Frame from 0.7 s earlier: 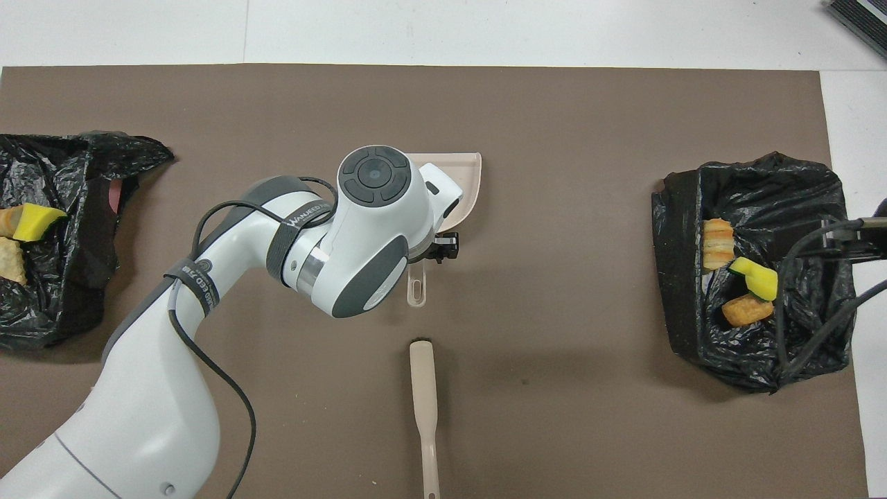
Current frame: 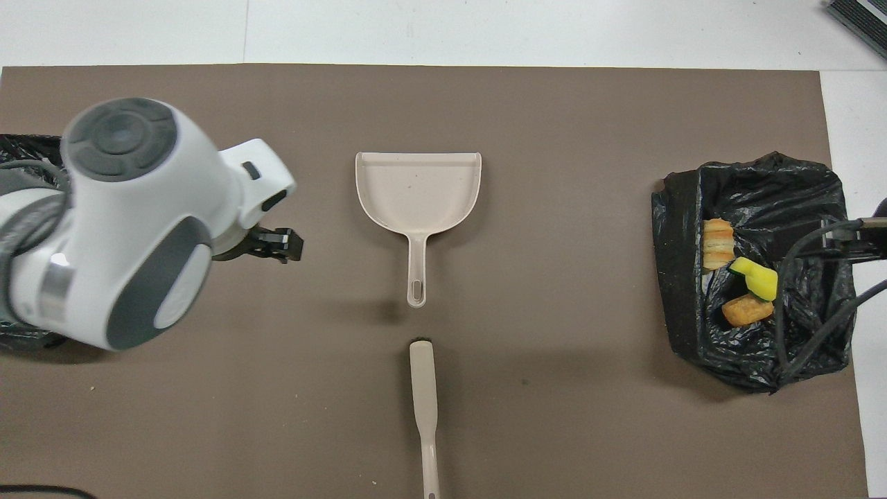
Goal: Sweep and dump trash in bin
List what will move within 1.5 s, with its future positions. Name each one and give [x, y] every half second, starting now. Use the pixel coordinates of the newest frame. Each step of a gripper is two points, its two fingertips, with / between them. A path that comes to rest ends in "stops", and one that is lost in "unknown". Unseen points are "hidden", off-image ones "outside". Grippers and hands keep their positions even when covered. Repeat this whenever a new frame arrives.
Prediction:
robot's left gripper: [280, 254]/[215, 246] [118, 267]/[38, 251] [58, 267]/outside [48, 249]/outside

